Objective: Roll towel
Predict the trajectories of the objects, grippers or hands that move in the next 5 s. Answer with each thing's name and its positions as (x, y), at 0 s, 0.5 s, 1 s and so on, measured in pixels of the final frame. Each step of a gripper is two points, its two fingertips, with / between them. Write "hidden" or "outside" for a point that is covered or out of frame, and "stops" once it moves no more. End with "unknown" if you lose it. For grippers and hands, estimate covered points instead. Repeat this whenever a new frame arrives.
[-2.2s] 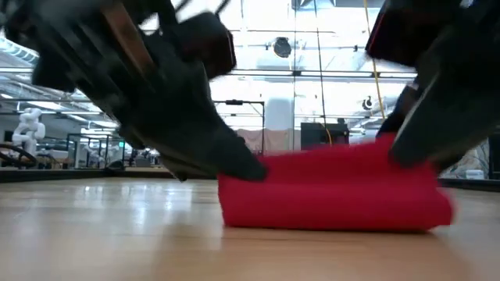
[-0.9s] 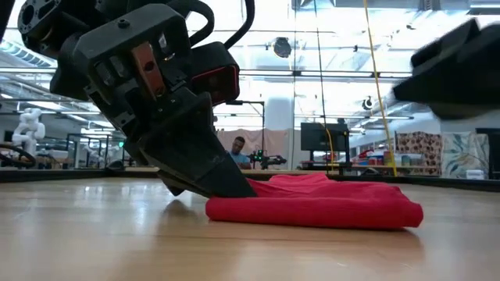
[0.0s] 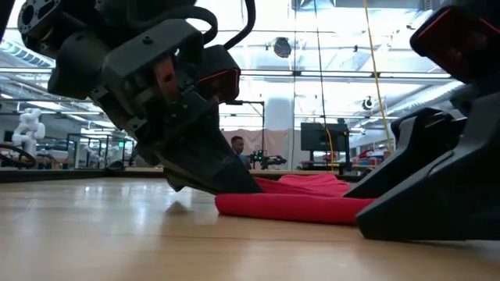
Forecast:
red towel: (309, 200) (298, 201) (297, 201) (295, 202) (306, 201) (310, 198) (307, 199) (304, 199) (297, 200) (281, 200) (280, 200)
left gripper: (261, 196)/(253, 196) (213, 161)/(220, 161) (205, 197)/(230, 176) (204, 224)/(239, 190) (237, 211)/(241, 199) (236, 207)/(233, 201) (239, 206)/(235, 201) (242, 205)/(236, 201) (212, 201)/(216, 193) (190, 151)/(209, 148) (189, 189)/(212, 169)
right gripper: (360, 227)/(343, 198) (346, 218)/(337, 202) (346, 218)/(338, 201) (346, 219)/(340, 201) (361, 213)/(349, 192) (409, 188)/(371, 163) (381, 197)/(360, 178) (353, 207)/(348, 193) (342, 212)/(345, 200) (327, 212)/(332, 201) (323, 210)/(329, 201)

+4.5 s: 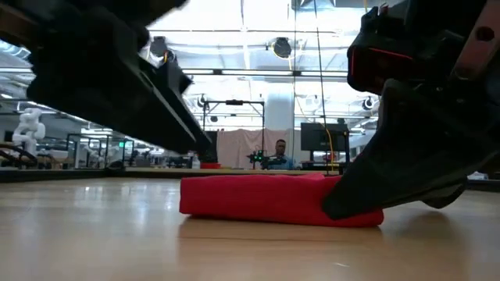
red towel: (281, 200) (280, 200) (280, 200) (286, 197) (286, 197) (284, 197) (283, 197) (290, 199) (292, 200) (288, 201) (286, 202)
left gripper: (190, 151)/(209, 148) (189, 189)/(212, 169) (205, 203)/(219, 185) (219, 207)/(222, 196) (223, 205)/(222, 198) (225, 203)/(222, 198) (227, 201)/(221, 197) (208, 182)/(208, 178) (190, 170)/(207, 161) (181, 186)/(214, 167) (185, 206)/(219, 183)
right gripper: (327, 212)/(332, 201) (323, 210)/(329, 201) (322, 210)/(328, 201) (337, 203)/(340, 194) (337, 204)/(336, 192) (331, 208)/(327, 191) (325, 212)/(317, 190) (325, 209)/(325, 195) (322, 207)/(327, 198) (315, 206)/(322, 199) (311, 206)/(319, 199)

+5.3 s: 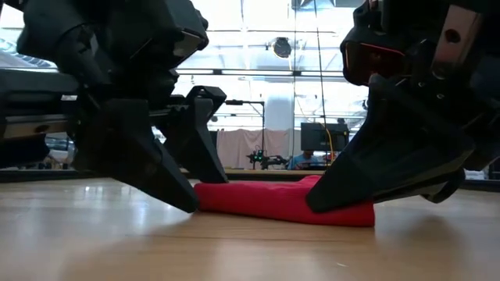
red towel: (285, 202) (285, 201) (281, 197) (276, 196) (274, 197) (274, 197) (275, 197) (275, 197) (279, 196) (283, 196) (284, 197)
left gripper: (194, 210)/(227, 187) (209, 209)/(220, 194) (210, 201)/(212, 194) (211, 195)/(208, 191) (212, 195)/(209, 191) (212, 195)/(209, 191) (213, 195)/(210, 191) (215, 195)/(211, 191) (220, 196)/(216, 192) (216, 169)/(220, 165) (207, 172)/(223, 161)
right gripper: (309, 206)/(317, 199) (317, 184)/(324, 178) (336, 149)/(338, 145) (333, 164)/(328, 154) (315, 192)/(312, 175) (313, 191)/(309, 173) (313, 197)/(307, 177) (314, 207)/(309, 187) (318, 208)/(317, 192) (318, 208)/(322, 197) (317, 208)/(322, 198)

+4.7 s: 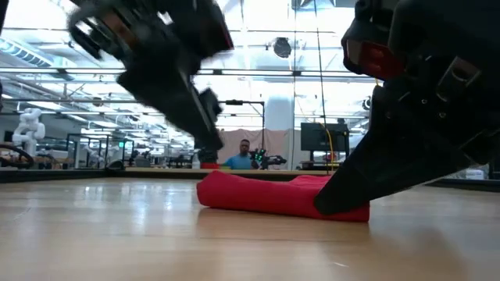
red towel: (284, 197) (284, 198) (283, 198) (280, 197) (275, 196) stops
left gripper: (211, 151)/(220, 148) (205, 186)/(225, 170) (202, 206)/(225, 185) (204, 203)/(217, 189) (204, 199)/(208, 192) (212, 195)/(209, 191) (211, 193)/(210, 189) (210, 180)/(212, 178) (208, 167)/(215, 167) (205, 159)/(216, 159) (199, 173)/(216, 166)
right gripper: (317, 208)/(323, 198) (316, 208)/(322, 198) (327, 207)/(329, 196) (356, 205)/(348, 191) (373, 182)/(357, 171) (327, 154)/(318, 141) (319, 200)/(310, 181) (316, 203)/(312, 187) (313, 206)/(313, 192) (311, 208)/(315, 196) (311, 208)/(314, 196)

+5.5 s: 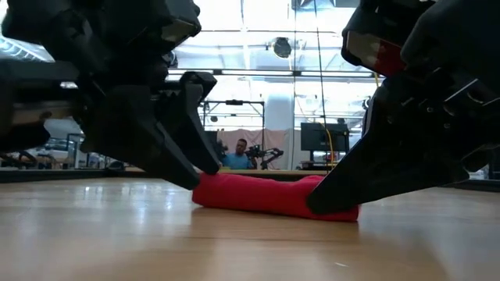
red towel: (276, 197) (280, 197) (276, 196) (260, 193) (253, 192) (251, 196) (255, 197) (270, 197) (262, 198) stops
left gripper: (194, 187)/(215, 173) (212, 198)/(226, 184) (211, 201)/(221, 190) (181, 195)/(193, 189) (169, 192)/(182, 188) (171, 192)/(184, 188) (177, 189)/(189, 185) (188, 172)/(197, 168) (151, 157)/(181, 152) (171, 188)/(194, 167) (177, 202)/(203, 180)
right gripper: (310, 208)/(314, 196) (311, 208)/(315, 196) (314, 188)/(317, 177) (321, 138)/(321, 130) (311, 139)/(308, 129) (291, 184)/(289, 169) (294, 207)/(294, 187) (294, 205)/(298, 190) (297, 210)/(303, 188) (302, 212)/(307, 187) (301, 212)/(307, 187)

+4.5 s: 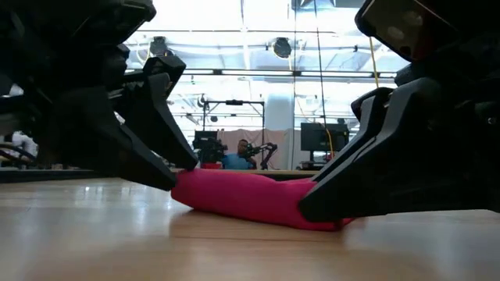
red towel: (262, 199) (265, 201) (270, 202) (273, 197) (274, 191) (270, 194) (273, 196) (285, 196) (297, 195) (310, 194) (322, 193)
left gripper: (171, 188)/(194, 167) (177, 202)/(203, 180) (187, 209)/(208, 189) (187, 196)/(201, 185) (187, 182)/(200, 179) (187, 181)/(200, 179) (199, 184)/(209, 178) (205, 159)/(215, 160) (213, 167)/(224, 165) (222, 185)/(233, 175) (231, 203)/(243, 186)
right gripper: (302, 212)/(307, 187) (301, 212)/(307, 187) (314, 217)/(313, 186) (333, 180)/(325, 161) (329, 133)/(322, 128) (307, 179)/(306, 162) (309, 203)/(307, 182) (316, 215)/(322, 186) (331, 207)/(331, 181) (347, 194)/(338, 174) (363, 181)/(345, 168)

